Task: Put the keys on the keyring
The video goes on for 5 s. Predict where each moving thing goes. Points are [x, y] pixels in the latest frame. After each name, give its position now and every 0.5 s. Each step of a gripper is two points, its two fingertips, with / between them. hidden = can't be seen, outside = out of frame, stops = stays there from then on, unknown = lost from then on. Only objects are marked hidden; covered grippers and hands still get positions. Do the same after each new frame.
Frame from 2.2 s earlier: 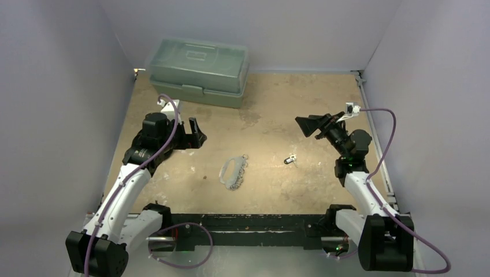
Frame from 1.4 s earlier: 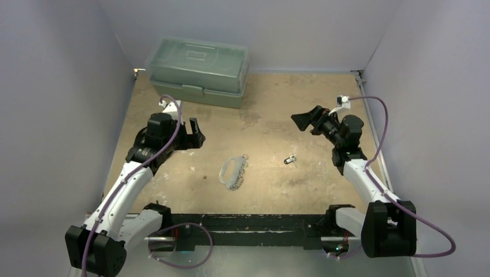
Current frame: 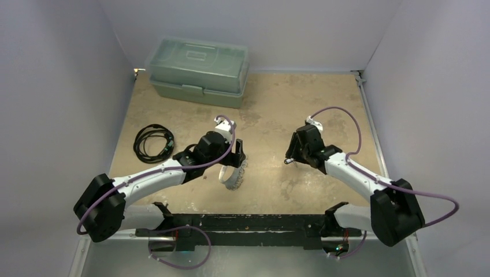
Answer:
robot's left gripper: [228, 151]/[244, 156] [229, 153]/[243, 157] [224, 151]/[235, 155] [204, 144]/[219, 147] [203, 151]/[218, 155] stops
robot's right gripper: [287, 153]/[298, 156] [287, 155]/[295, 156] [260, 151]/[269, 149] [248, 159]/[254, 156] [244, 160]/[247, 157] [242, 155]/[246, 152] [243, 159]/[247, 157] [240, 164]/[243, 162] [241, 165]/[243, 163] [242, 165]/[245, 163] [241, 160]/[244, 158]

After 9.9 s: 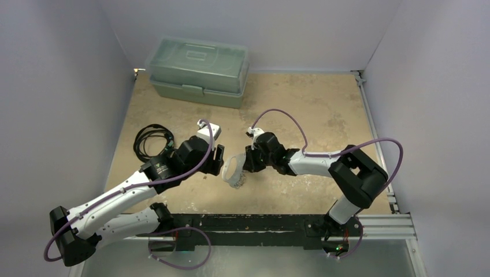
metal key holder with rings: [235, 171] [235, 171] [236, 170] [237, 162] [241, 161] [241, 170] [240, 172] [239, 173] stops
robot's left gripper: [208, 156]/[222, 162] [208, 156]/[222, 162] [208, 156]/[222, 162] [208, 156]/[223, 162] [216, 150]/[228, 159] [230, 156]/[235, 166] [237, 163]/[239, 169] stops
robot's right gripper: [243, 167]/[246, 166] [243, 167]/[246, 166] [245, 168]/[246, 168] [245, 157]/[245, 157] [247, 151]/[247, 151] [243, 158]/[243, 158] [239, 164]/[239, 164] [237, 166]/[237, 166] stops

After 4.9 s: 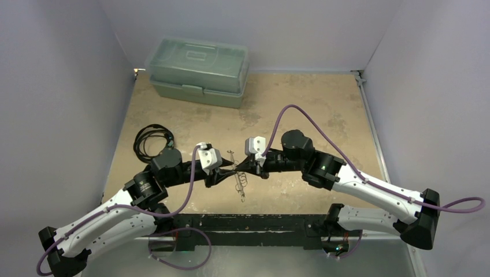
metal key holder with rings: [238, 177] [236, 174] [234, 175] [231, 177] [229, 172] [226, 176] [226, 183] [226, 183] [225, 182] [224, 177] [224, 175]
robot's left gripper: [234, 164]/[236, 171] [234, 168]/[234, 169] [233, 168]/[233, 169] [229, 169]/[230, 170] [228, 166]/[228, 167] [225, 172]/[225, 173] [223, 176]/[223, 177] [223, 176]/[223, 177] [223, 175]/[223, 176] [222, 170]/[222, 172] [222, 168]/[222, 169]
robot's right gripper: [235, 168]/[235, 168] [234, 167]/[234, 167] [232, 168]/[232, 168] [230, 172]/[231, 159] [237, 169]/[238, 159] [234, 174]/[233, 167] [238, 176]/[237, 169] [230, 173]/[230, 171] [227, 174]/[226, 170] stops

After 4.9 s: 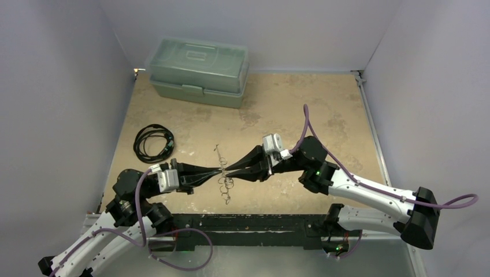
robot's left gripper: [222, 168]/[222, 170] [222, 168]/[222, 170] [221, 167]/[221, 169] [221, 169]/[221, 170] [221, 169]/[221, 170] [221, 169]/[221, 170] [220, 167]/[221, 168] [221, 168]/[221, 169] [220, 164]/[222, 171] [214, 158]/[216, 163] [223, 160]/[224, 166]
robot's right gripper: [226, 174]/[225, 170] [226, 171]/[226, 166] [226, 170]/[225, 165] [225, 169]/[225, 164] [224, 170]/[223, 166] [224, 171]/[224, 166] [226, 172]/[225, 167] [223, 172]/[222, 167] [221, 168]/[221, 168] [227, 163]/[227, 163] [229, 165]/[229, 165]

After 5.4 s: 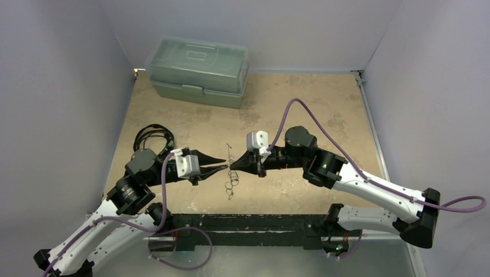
metal key holder with rings: [231, 172] [229, 171] [232, 174] [230, 178] [227, 182] [229, 183] [227, 182] [227, 182] [230, 178] [239, 162] [247, 145]
robot's left gripper: [227, 161]/[228, 165] [229, 162]/[230, 167] [230, 165]/[230, 166] [226, 171]/[226, 172] [225, 176]/[225, 177] [225, 175]/[225, 177] [225, 175]/[225, 177] [225, 175]/[225, 176] [224, 164]/[226, 180] [219, 155]/[225, 174] [225, 145]/[234, 159]
robot's right gripper: [230, 166]/[230, 166] [230, 167]/[230, 167] [230, 168]/[230, 163] [238, 169]/[238, 162] [232, 176]/[232, 171] [231, 178]/[230, 174] [230, 178]/[229, 173] [227, 177]/[227, 175] [227, 175]/[227, 175] [239, 154]/[239, 154] [251, 133]/[251, 133]

